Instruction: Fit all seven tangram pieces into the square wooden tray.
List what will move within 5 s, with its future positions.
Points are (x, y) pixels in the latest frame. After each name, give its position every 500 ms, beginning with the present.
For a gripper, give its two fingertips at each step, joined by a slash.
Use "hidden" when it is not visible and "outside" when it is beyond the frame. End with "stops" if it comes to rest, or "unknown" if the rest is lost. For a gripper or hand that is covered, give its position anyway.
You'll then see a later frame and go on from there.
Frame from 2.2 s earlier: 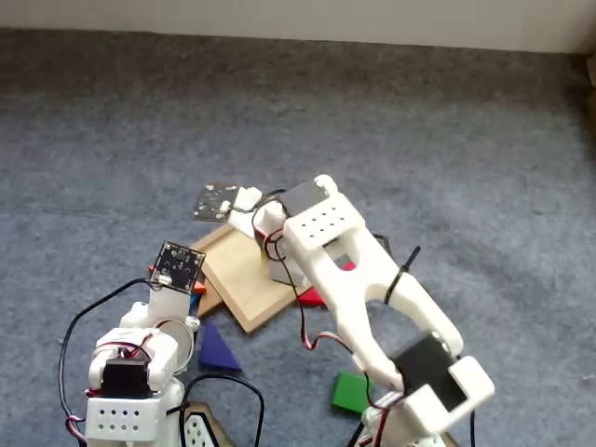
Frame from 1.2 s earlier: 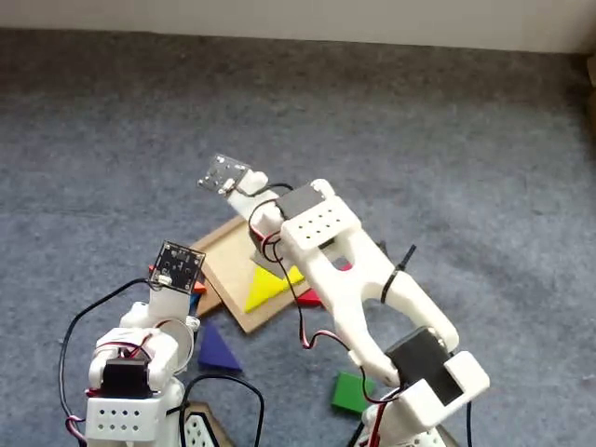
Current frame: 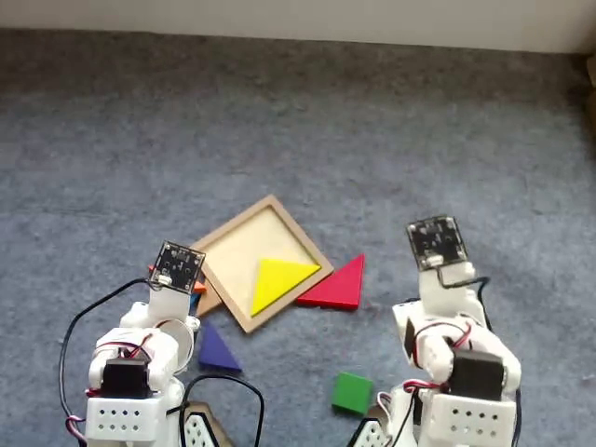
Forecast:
red triangle: (338, 288) (338, 288) (338, 288) (338, 288) (338, 288) (338, 288) (337, 287) (334, 282) (328, 276) (326, 271) (324, 266)
left gripper: (177, 303)/(164, 300) (177, 303)/(164, 300) (181, 290)/(165, 284) (277, 299)/(233, 264) (324, 306)/(291, 268) (355, 315)/(329, 272) (356, 315)/(333, 275) (348, 301)/(332, 275) (338, 288)/(327, 272) (331, 280)/(322, 266) (326, 275)/(317, 263)
right gripper: (416, 302)/(438, 293) (420, 318)/(441, 314) (432, 322)/(453, 321) (449, 311)/(469, 316) stops

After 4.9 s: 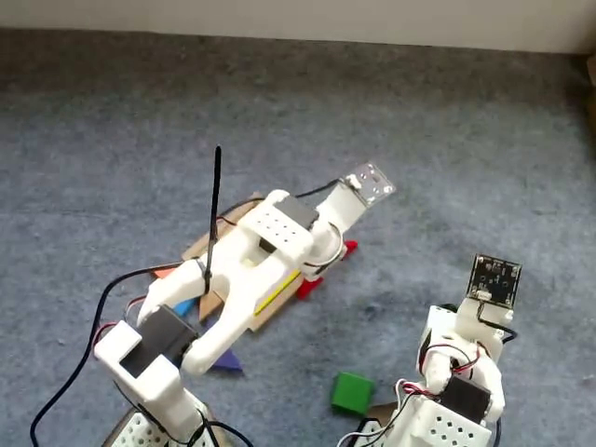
red triangle: (324, 266) hidden hidden hidden (270, 230) (266, 233) (266, 236) (271, 232) stops
left gripper: (326, 273)/(318, 262) (325, 282)/(317, 268) (288, 256)/(283, 243) (265, 238)/(263, 225) (256, 234)/(251, 219) (249, 238)/(236, 213) (246, 246)/(223, 208) (246, 242)/(223, 202) (245, 234)/(224, 193) (265, 270)/(240, 228) (295, 327)/(276, 283)
right gripper: (450, 308)/(470, 314) (450, 308)/(470, 314) (450, 308)/(470, 314) (450, 308)/(470, 314) (450, 308)/(470, 314) (450, 308)/(470, 314) (450, 308)/(470, 314) (450, 308)/(470, 314) (450, 308)/(470, 314) (450, 308)/(470, 314) (463, 309)/(482, 316)

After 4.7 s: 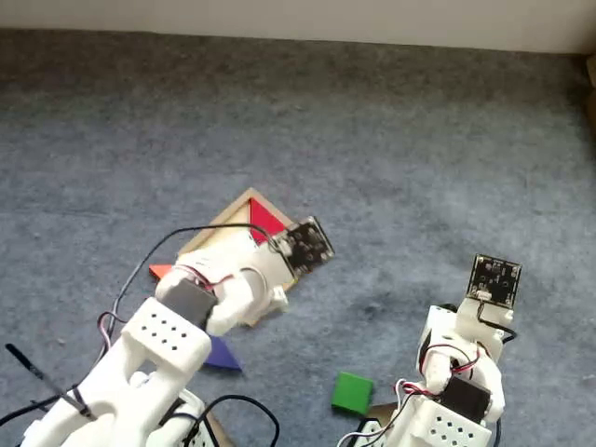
green square: (352, 393) (352, 393) (352, 393) (349, 378) (347, 368) (354, 361) (356, 358) (357, 357) hidden hidden hidden
left gripper: (278, 295)/(251, 254) (307, 348)/(292, 303) (335, 401)/(332, 352) (343, 396)/(342, 359) (343, 384)/(342, 355) (336, 370)/(333, 346) (345, 371)/(336, 342) (358, 377)/(342, 340) (364, 378)/(347, 338) (356, 373)/(346, 340) (351, 371)/(341, 341)
right gripper: (450, 308)/(470, 314) (471, 310)/(491, 318) (493, 312)/(511, 321) (497, 312)/(515, 322) (497, 311)/(515, 321) (497, 311)/(515, 321) (528, 284)/(542, 294) (566, 250)/(575, 261) (589, 230)/(594, 240) stops

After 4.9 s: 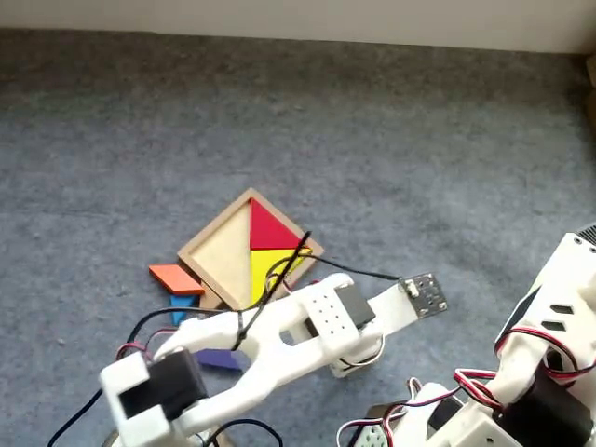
green square: hidden hidden (358, 350) hidden (359, 351) (353, 343) (349, 343) (348, 348) (352, 349) hidden (342, 350)
left gripper: (351, 372)/(342, 342) (352, 370)/(339, 336) (353, 369)/(336, 329) (362, 370)/(344, 330) (366, 369)/(351, 334) (337, 348)/(326, 322) (311, 332)/(295, 301) (321, 345)/(300, 305) (352, 370)/(332, 328) (361, 369)/(346, 335) (333, 353)/(323, 329)
right gripper: (589, 230)/(594, 240) (586, 232)/(594, 242) (584, 234)/(594, 243) (583, 235)/(594, 244) (583, 235)/(594, 244) (583, 235)/(594, 244) (551, 257)/(567, 267) (506, 293)/(526, 301) (489, 303)/(509, 311) stops

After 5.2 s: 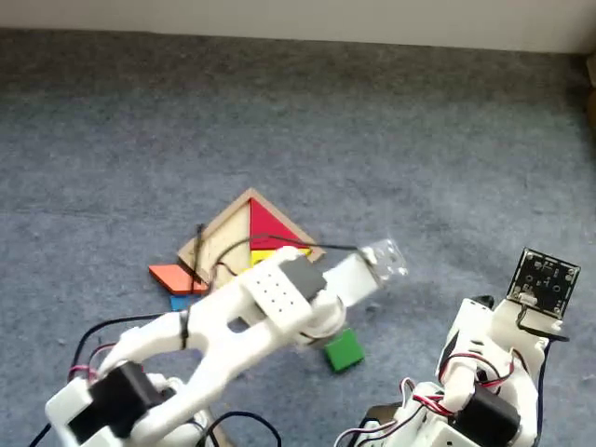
green square: (342, 350) (342, 350) hidden hidden (340, 334) (338, 334) (338, 334) (342, 331) (337, 324) (338, 324) hidden
left gripper: (315, 345)/(305, 325) (330, 354)/(311, 319) (351, 376)/(331, 335) (348, 364)/(333, 330) (316, 335)/(305, 309) (313, 324)/(295, 300) (353, 352)/(324, 325) (352, 347)/(330, 321) (341, 338)/(321, 314) (332, 331)/(312, 308) (318, 317)/(295, 295)

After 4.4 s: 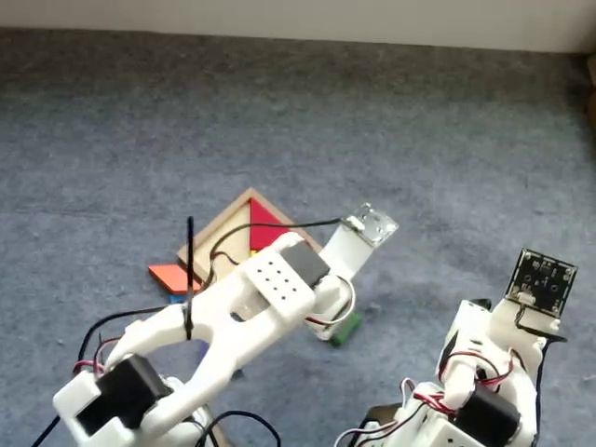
green square: (338, 324) hidden hidden hidden hidden (229, 256) (233, 256) stops
left gripper: (334, 333)/(316, 310) (321, 319)/(299, 297) (307, 305)/(282, 285) (293, 291)/(264, 272) (264, 272)/(231, 260) (248, 261)/(212, 253) (254, 260)/(215, 253) (245, 248)/(202, 242) (209, 244)/(169, 237) (182, 272)/(151, 251) (178, 297)/(155, 264)
right gripper: (484, 303)/(505, 310) (484, 303)/(505, 310) (484, 303)/(505, 310) (484, 303)/(505, 310) (482, 304)/(502, 311) (481, 305)/(501, 312) (481, 305)/(501, 312) (481, 305)/(501, 312) (476, 307)/(497, 314) (451, 314)/(472, 316) (403, 331)/(423, 325)

